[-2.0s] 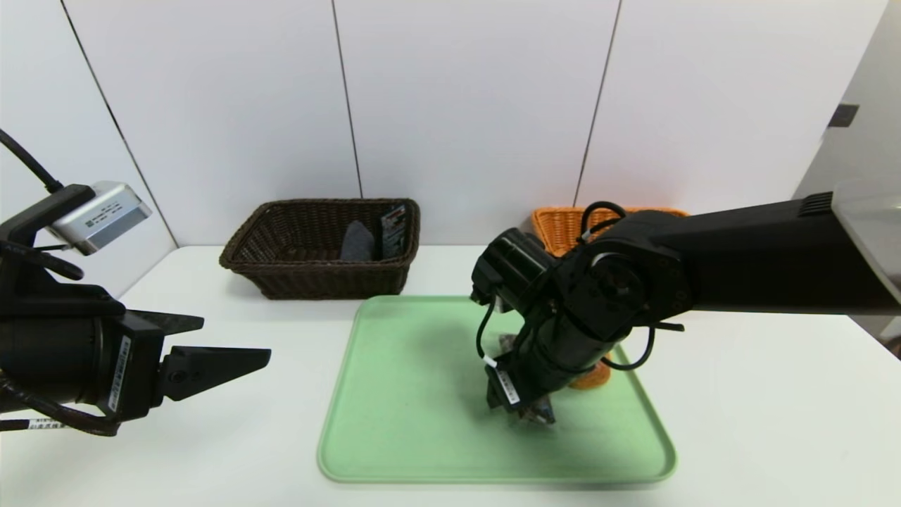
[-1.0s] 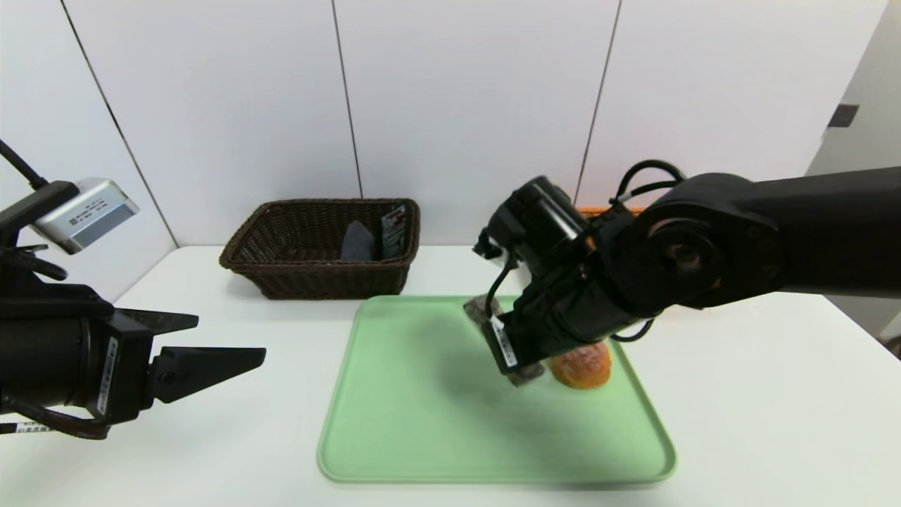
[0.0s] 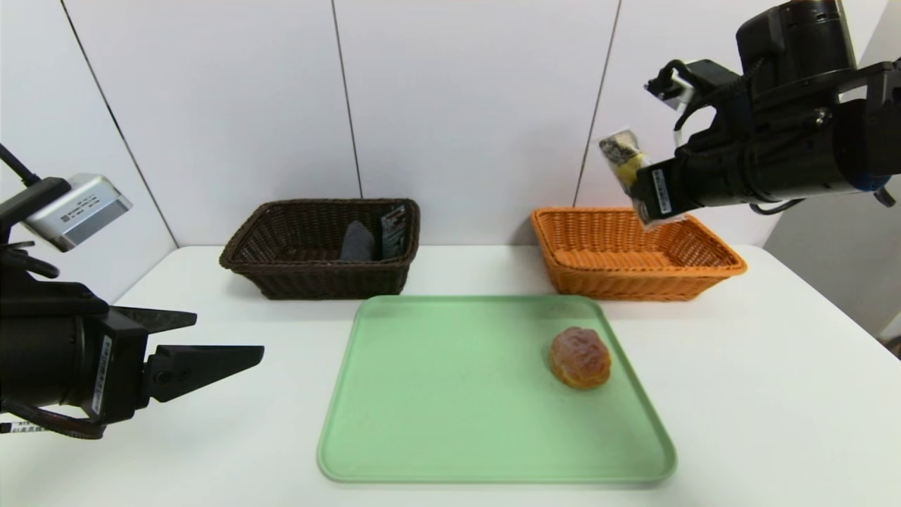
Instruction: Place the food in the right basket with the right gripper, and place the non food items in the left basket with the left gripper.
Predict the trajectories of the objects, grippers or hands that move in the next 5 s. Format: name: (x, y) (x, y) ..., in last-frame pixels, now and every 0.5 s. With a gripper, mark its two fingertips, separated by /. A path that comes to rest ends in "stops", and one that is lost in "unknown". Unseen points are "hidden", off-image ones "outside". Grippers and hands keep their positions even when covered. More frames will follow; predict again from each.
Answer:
wrapped snack packet: (641, 179) (648, 200) (631, 213) (630, 242) (632, 255) (632, 255) hidden (632, 255) hidden hidden hidden
robot's right gripper: (640, 193)/(644, 192) (661, 207)/(663, 205) (644, 221)/(645, 219) (631, 235)/(645, 217) (627, 222)/(660, 190) (611, 212)/(673, 202) (595, 279)/(671, 273) (569, 347)/(642, 331) (554, 361)/(623, 343) (547, 375)/(613, 356) (566, 369)/(598, 360)

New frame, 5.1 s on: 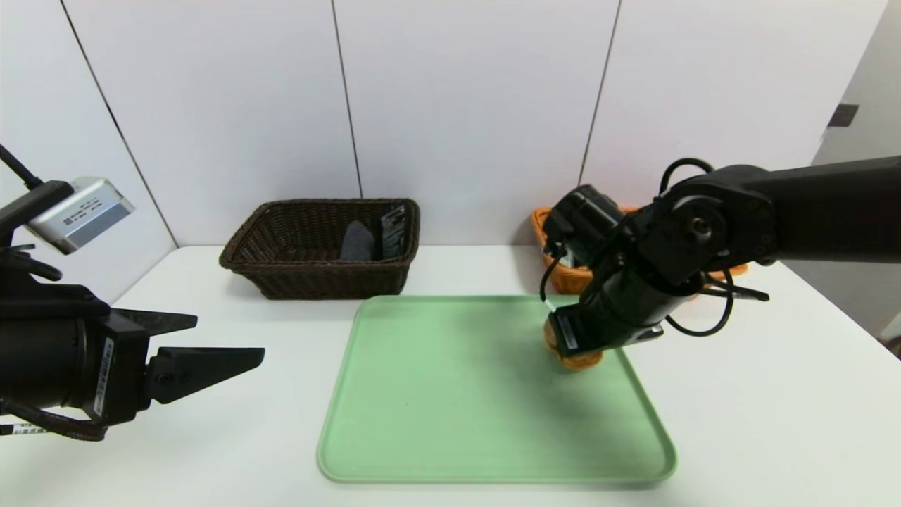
pink-topped cream puff: (574, 339) (587, 235) (616, 183) (624, 205) (613, 232) (602, 256) stops
robot's left gripper: (194, 323)/(258, 350) (194, 323)/(258, 350) (193, 322)/(257, 350) (193, 321)/(257, 349) (192, 321)/(256, 348) (191, 318)/(255, 345) (190, 314)/(254, 342) (183, 309)/(248, 337) (142, 317)/(209, 348) (41, 364)/(119, 405) (5, 452)/(90, 506)
robot's right gripper: (568, 356)/(597, 349) (575, 248)/(604, 242) (613, 192)/(642, 189) (622, 217)/(648, 216) (601, 240)/(646, 236) (601, 238)/(654, 233) (633, 208)/(700, 204) (725, 209)/(816, 213) outside outside outside

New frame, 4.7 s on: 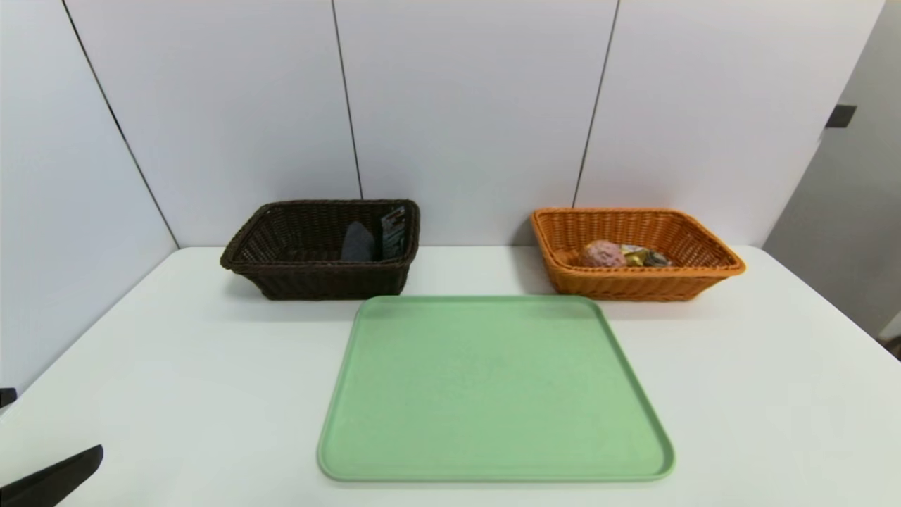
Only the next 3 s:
robot's left gripper: (18, 391)/(100, 438) (9, 478)/outside (21, 491)/outside (33, 505)/outside outside outside outside

